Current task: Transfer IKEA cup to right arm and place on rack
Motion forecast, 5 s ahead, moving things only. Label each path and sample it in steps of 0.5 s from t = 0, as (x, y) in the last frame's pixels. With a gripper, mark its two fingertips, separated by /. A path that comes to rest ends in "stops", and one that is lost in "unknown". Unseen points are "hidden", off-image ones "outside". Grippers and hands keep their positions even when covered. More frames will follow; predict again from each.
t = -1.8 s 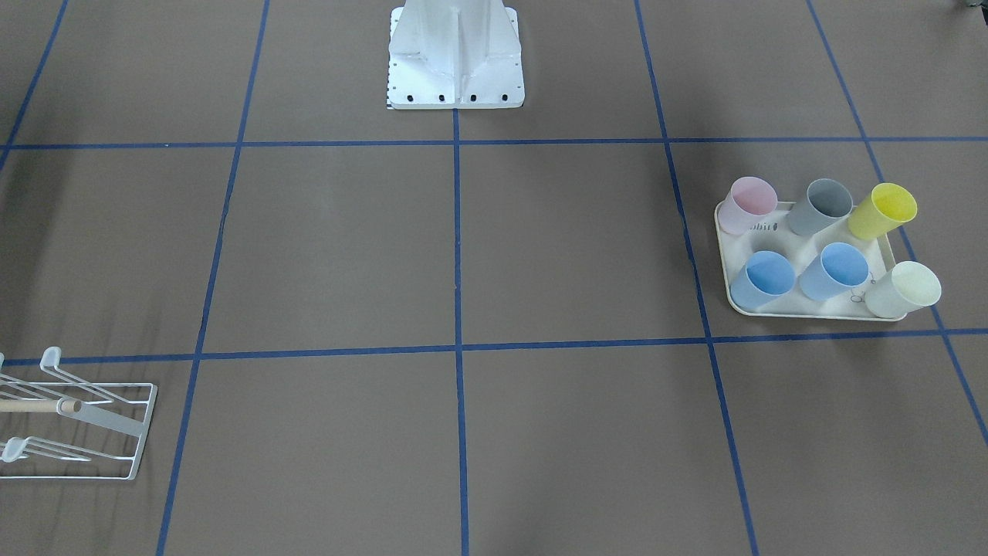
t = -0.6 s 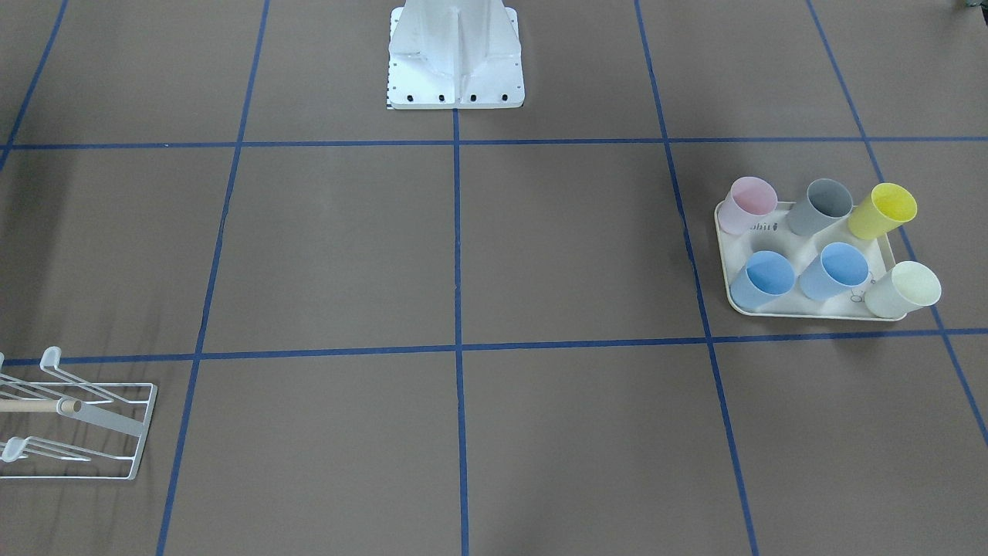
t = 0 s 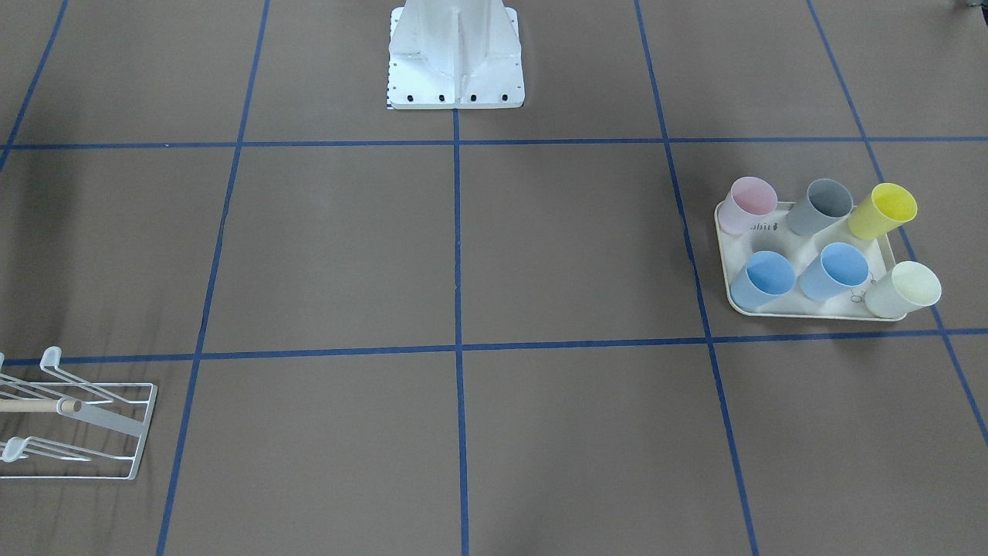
white cup: (903, 289) (903, 289) (903, 289) (903, 289) (903, 289) (903, 289) (907, 291) (935, 308) (963, 325) (973, 337) (902, 333)
robot's left gripper: outside outside outside/(965, 271) outside/(939, 281) (961, 299)/(912, 289) (947, 299)/(905, 290) (933, 296)/(914, 292) (925, 292)/(924, 292) outside outside outside
robot's right gripper: outside outside outside outside outside outside outside outside outside outside (6, 280)/outside

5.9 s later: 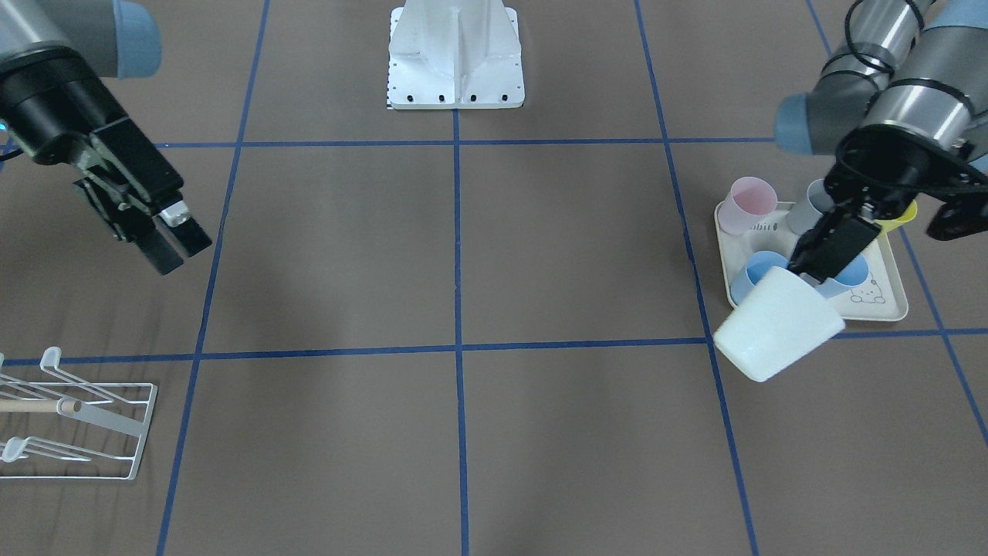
white cup: (778, 324) (666, 305) (578, 284) (512, 260) (480, 248) (457, 237) (432, 223) (420, 214) (412, 205) (411, 199) (410, 196)
robot's left gripper: (781, 313)/(781, 313) (639, 287)/(640, 287) (570, 279)/(571, 279) (503, 252)/(504, 252) (478, 240)/(479, 240) (463, 230)/(464, 230) (438, 216)/(439, 216) (427, 207)/(428, 207) (420, 201)/(421, 201) (418, 194)/(419, 194) (420, 191)/(421, 191)
robot's right gripper: (206, 249)/(180, 268) (339, 204)/(314, 234) (398, 176)/(378, 212) (406, 173)/(390, 211) (406, 183)/(391, 219) (407, 190)/(391, 225) (408, 191)/(391, 225) (420, 189)/(403, 225) (421, 194)/(403, 228) stops

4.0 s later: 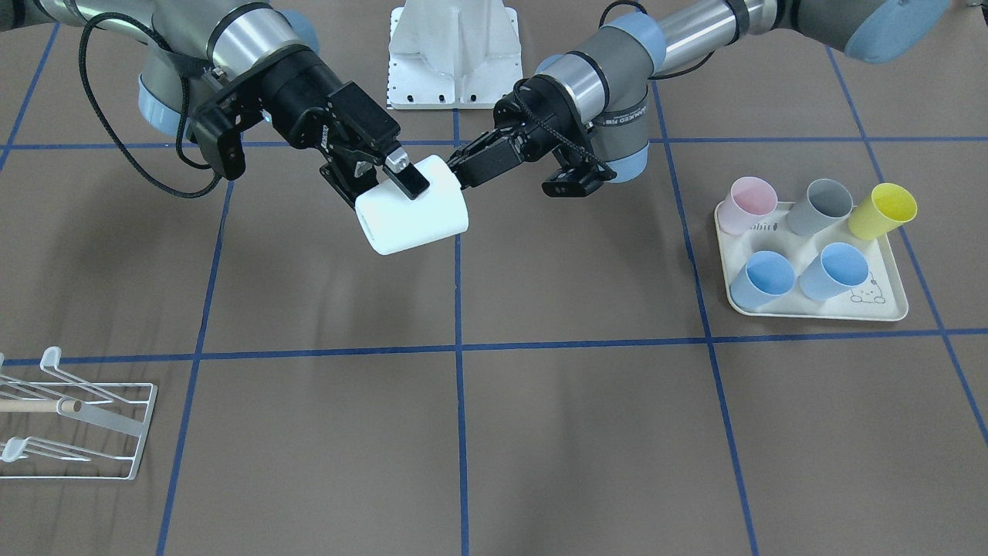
white cup: (412, 205) (411, 199) (410, 196) (407, 200) (301, 244) (164, 300) (26, 356) hidden hidden hidden hidden
robot's left gripper: (421, 201)/(421, 201) (418, 195)/(419, 195) (420, 191)/(421, 191) (416, 191)/(428, 190) (419, 187)/(445, 179) (420, 183)/(437, 161) (427, 203)/(416, 169) (456, 205)/(425, 168) (494, 200)/(455, 165) (502, 204)/(463, 171) (504, 205)/(463, 172)
robot's right gripper: (421, 194)/(403, 228) (420, 194)/(403, 229) (420, 197)/(404, 229) (418, 209)/(407, 232) (390, 223)/(379, 248) (248, 297)/(230, 320) outside outside outside outside outside

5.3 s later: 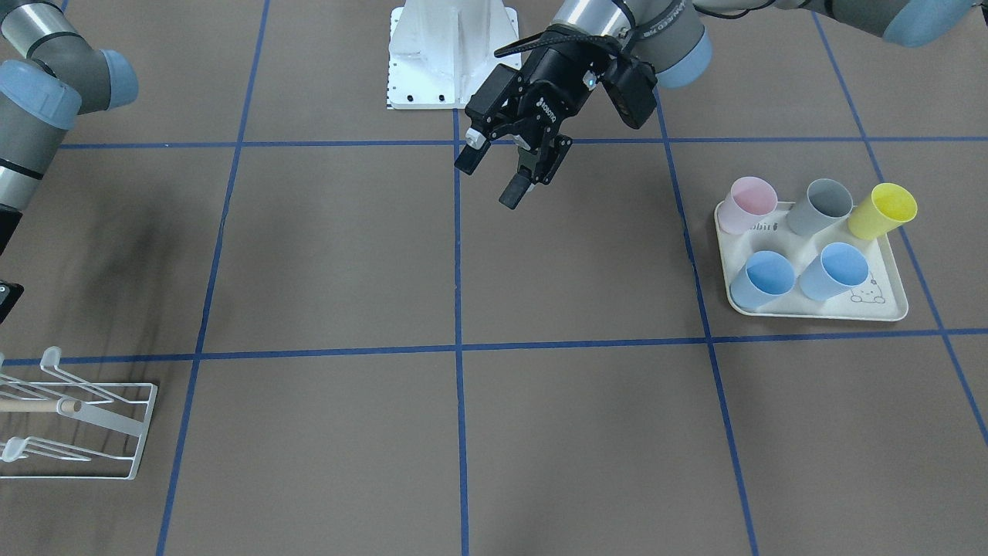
robot's left gripper: (504, 206)/(464, 173) (503, 205)/(463, 172) (502, 203)/(461, 170) (501, 202)/(461, 168) (502, 203)/(462, 169) (502, 203)/(462, 169) (503, 203)/(463, 170) (504, 203)/(464, 170) (505, 196)/(465, 161) (564, 175)/(521, 139) (705, 181)/(650, 154)
robot's right gripper: outside outside outside outside outside outside outside outside outside outside (12, 267)/outside

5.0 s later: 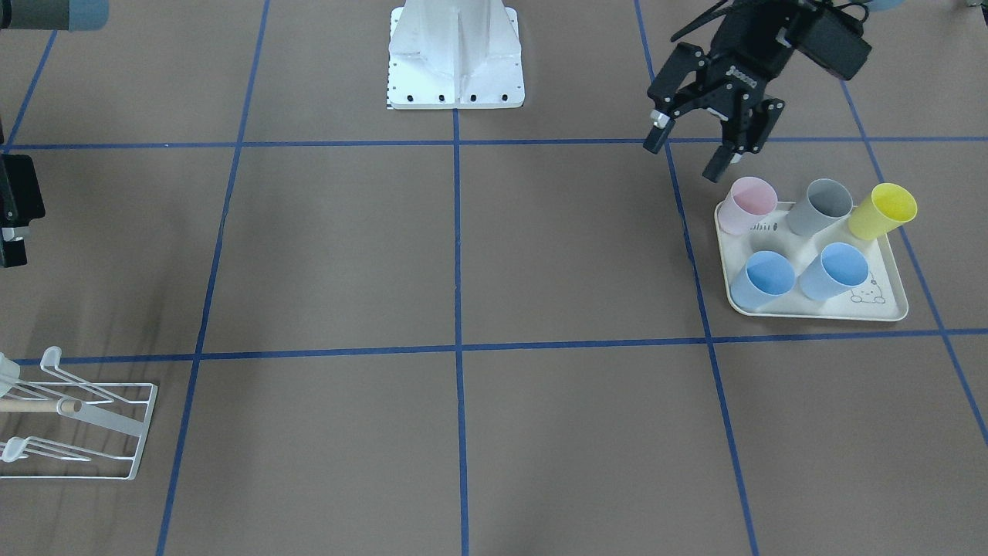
light blue cup: (834, 272) (834, 272) (834, 272) (834, 272) (834, 272) (834, 272) (833, 272) (833, 273) (836, 275) (892, 296) (949, 317)
robot's left gripper: (704, 180)/(649, 153) (832, 200)/(767, 177) (930, 239)/(862, 216) (944, 294)/(879, 271) (934, 297)/(872, 275) (907, 291)/(849, 269) (890, 290)/(848, 273) (877, 288)/(849, 277) (861, 283)/(855, 281) (875, 275)/(874, 274) outside/(986, 299)
robot's right gripper: (11, 268)/outside (28, 224)/outside (67, 191)/(20, 211) (76, 190)/(32, 211) (81, 203)/(36, 223) stops

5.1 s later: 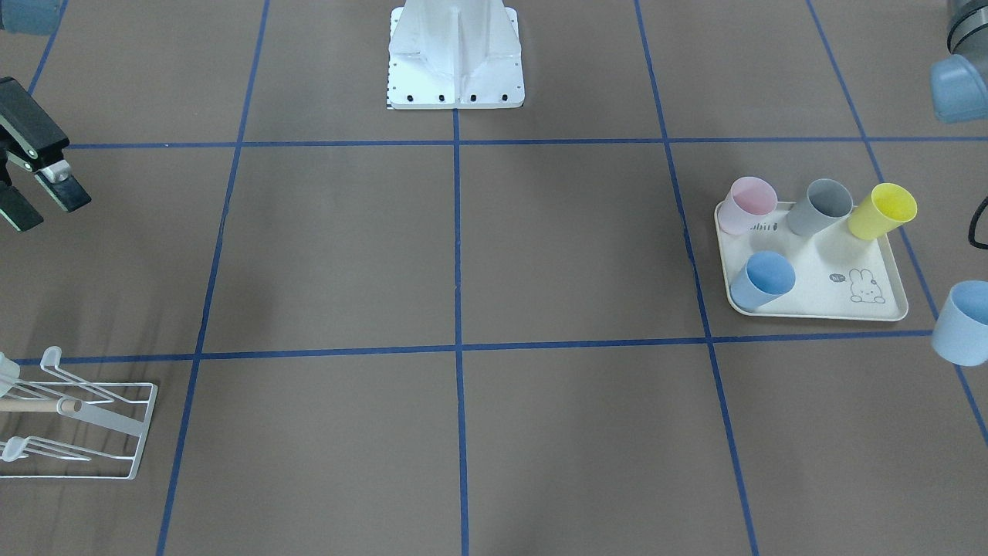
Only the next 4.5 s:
light blue cup: (965, 323) (849, 290) (733, 256) (641, 216) (593, 164) (550, 129) (521, 138) (492, 146) (465, 149) (445, 142)
robot's left gripper: outside outside (820, 287)/(820, 286) (644, 206)/(644, 205) (584, 148)/(585, 147) (562, 133)/(563, 133) (537, 140)/(537, 139) (507, 139)/(508, 139) (479, 145)/(480, 145) (456, 136)/(456, 136)
robot's right gripper: (82, 208)/(38, 227) (93, 205)/(52, 226) (113, 195)/(88, 221) (155, 186)/(164, 221) (231, 158)/(251, 201) (323, 131)/(340, 178) (369, 129)/(381, 174) (382, 135)/(388, 182) (388, 141)/(394, 189) (394, 143)/(399, 191)

